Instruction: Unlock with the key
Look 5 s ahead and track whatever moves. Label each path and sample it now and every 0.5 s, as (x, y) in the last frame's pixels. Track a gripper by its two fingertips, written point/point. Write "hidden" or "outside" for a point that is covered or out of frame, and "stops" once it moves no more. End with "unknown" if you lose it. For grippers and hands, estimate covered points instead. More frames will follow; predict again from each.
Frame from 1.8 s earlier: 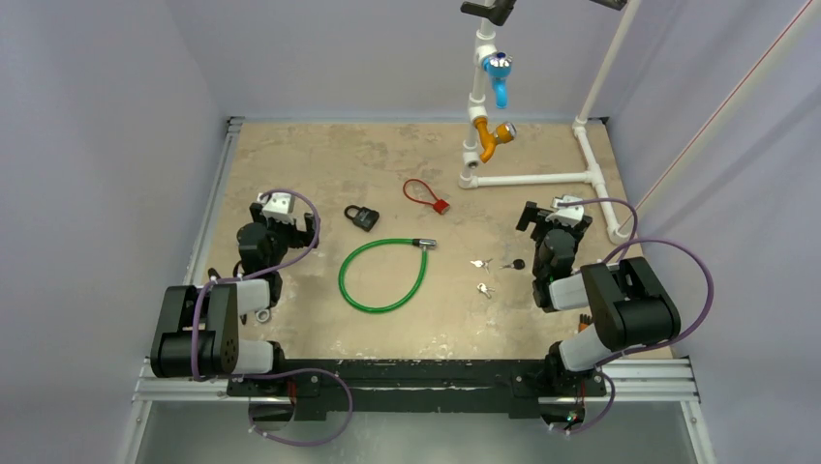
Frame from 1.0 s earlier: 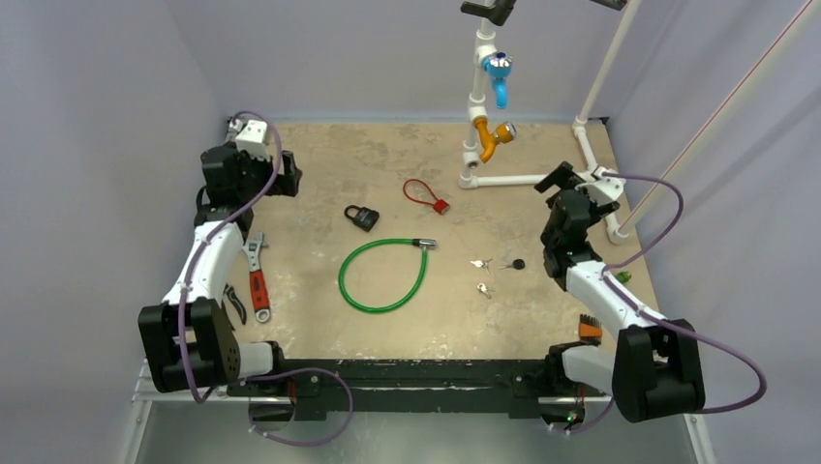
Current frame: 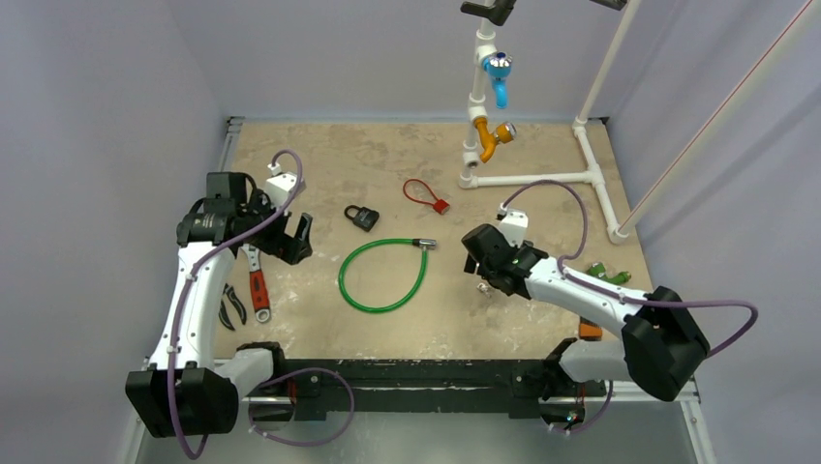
small silver keys on a ring: (485, 290) hidden hidden hidden hidden (385, 251) (365, 259) (354, 266) (350, 269) stops
robot's left gripper: (279, 233)/(311, 252) (278, 236)/(310, 255) (278, 236)/(309, 255) (281, 237)/(311, 255) (297, 238)/(322, 260) (325, 246)/(339, 288) (348, 246)/(352, 296) (359, 257)/(354, 299) (358, 275)/(358, 277) (350, 270)/(350, 273) (353, 248)/(353, 248)
robot's right gripper: (476, 261)/(507, 268) (471, 286)/(493, 290) (472, 284)/(483, 286) (461, 290)/(466, 290) (447, 277)/(451, 278) (398, 256)/(401, 254) (368, 260)/(369, 258) (359, 271)/(358, 268) (353, 271)/(352, 268) (360, 275)/(359, 272) (364, 286)/(362, 267)

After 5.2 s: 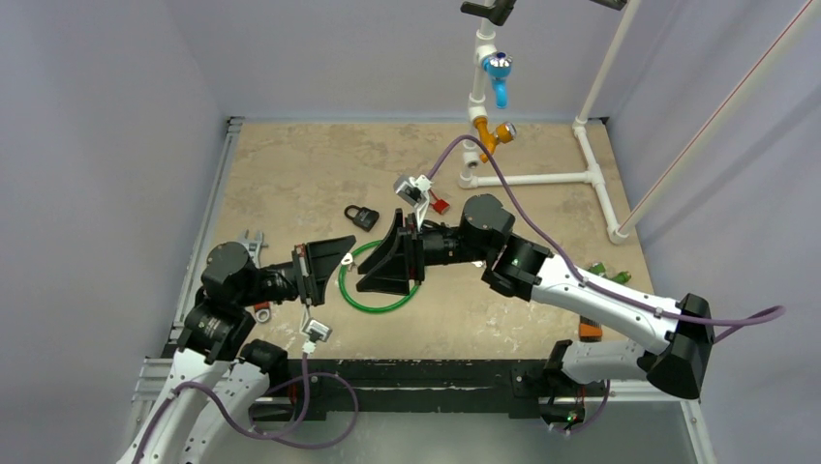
small silver keys on a ring: (348, 261) (349, 269) (348, 269) (346, 268) (363, 243) (363, 255) (363, 264) (364, 268) (365, 267) (367, 261) (387, 252)
robot's right gripper: (357, 284)/(358, 269) (358, 262)/(362, 252) (349, 261)/(350, 256) (346, 261)/(346, 260) (365, 242)/(365, 242) (367, 253)/(368, 252) (364, 259)/(364, 258) (363, 265)/(363, 263) (360, 261)/(360, 259) (360, 258)/(360, 258) (378, 242)/(379, 242)

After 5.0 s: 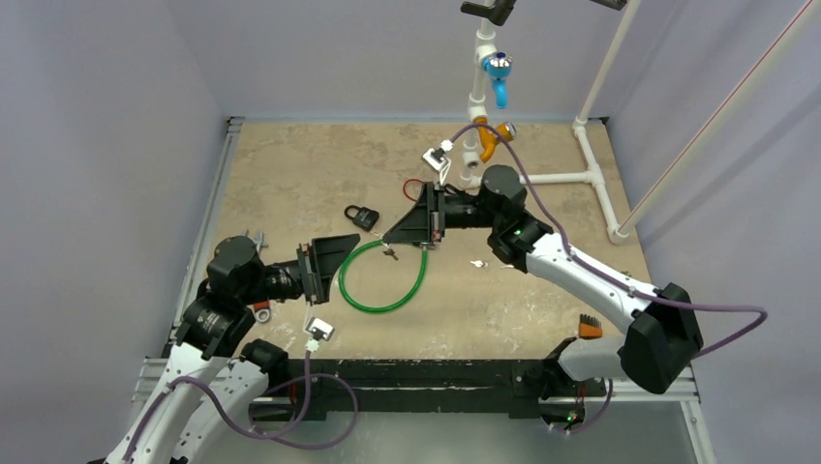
green cable lock: (384, 274) (384, 274) (384, 274) (384, 274) (384, 274) (384, 274) (382, 298) (384, 289) (369, 295) (379, 296) (383, 292)
small silver keys on a ring: (389, 251) (413, 252) (455, 265) (460, 269) (464, 257) (477, 253) (474, 248) (470, 241) (462, 243) (451, 264) (438, 280)
robot's left gripper: (359, 237)/(356, 241) (362, 218)/(353, 257) (390, 224)/(383, 261) (408, 224)/(404, 252) (417, 227)/(414, 254) (419, 238)/(417, 255) (420, 269)/(419, 274) (416, 247)/(415, 253) (383, 253)/(382, 261) (395, 253)/(394, 261) (402, 252)/(401, 259)
robot's right gripper: (383, 238)/(383, 238) (412, 249)/(413, 249) (455, 257)/(456, 257) (460, 260)/(461, 260) (464, 248)/(465, 247) (477, 240)/(478, 239) (476, 236)/(477, 235) (474, 230)/(475, 229) (464, 234)/(465, 233) (445, 261)/(446, 260) (438, 272)/(439, 271)

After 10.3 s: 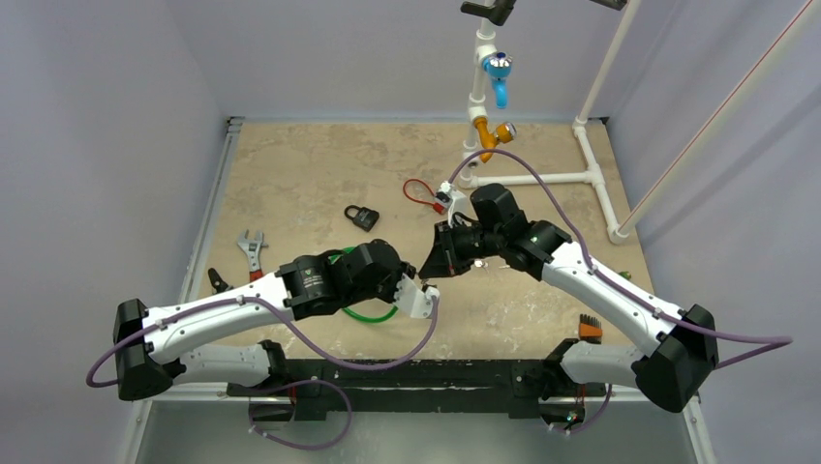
green cable lock: (369, 285) (367, 286) (367, 286) (371, 288) (377, 291) (381, 296) (382, 296) (382, 295) (383, 291) (378, 287) (374, 296)
small silver keys on a ring: (422, 281) (421, 283) (421, 283) (421, 283) (422, 283) (422, 282) (424, 283) (427, 283) (439, 282) (438, 285) hidden
robot's left gripper: (394, 258)/(392, 265) (391, 260)/(389, 267) (391, 259)/(389, 266) (389, 262)/(388, 269) (394, 261)/(392, 268) (398, 264)/(397, 271) (399, 265)/(398, 272) (400, 264)/(399, 271) (402, 251)/(399, 280) (384, 254)/(387, 302) (401, 269)/(400, 293)

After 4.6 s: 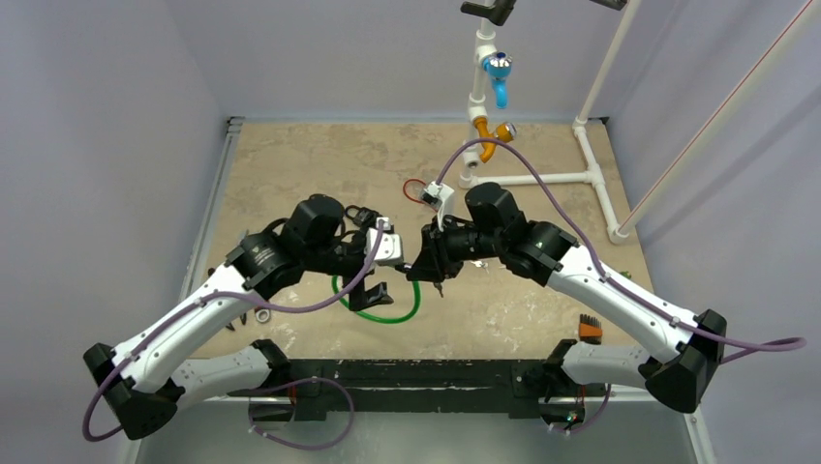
green cable lock: (377, 286) (373, 299) (373, 302) (368, 307) (360, 316) (359, 315) (359, 313) (358, 310) stops
small silver keys on a ring: (437, 286) hidden hidden (425, 282) (420, 294) (419, 294) (418, 293) stops
robot's left gripper: (390, 254)/(393, 300) (400, 278)/(399, 285) (398, 280)/(398, 286) (389, 286)/(389, 292) (382, 293)/(381, 300) (382, 290)/(381, 297) stops
robot's right gripper: (409, 274)/(412, 270) (405, 279)/(409, 274) (398, 278)/(411, 258) (419, 263)/(433, 239) (425, 288)/(432, 268) (423, 298)/(426, 282) (419, 294)/(420, 288) (419, 291)/(419, 288) (418, 287)/(419, 284) stops

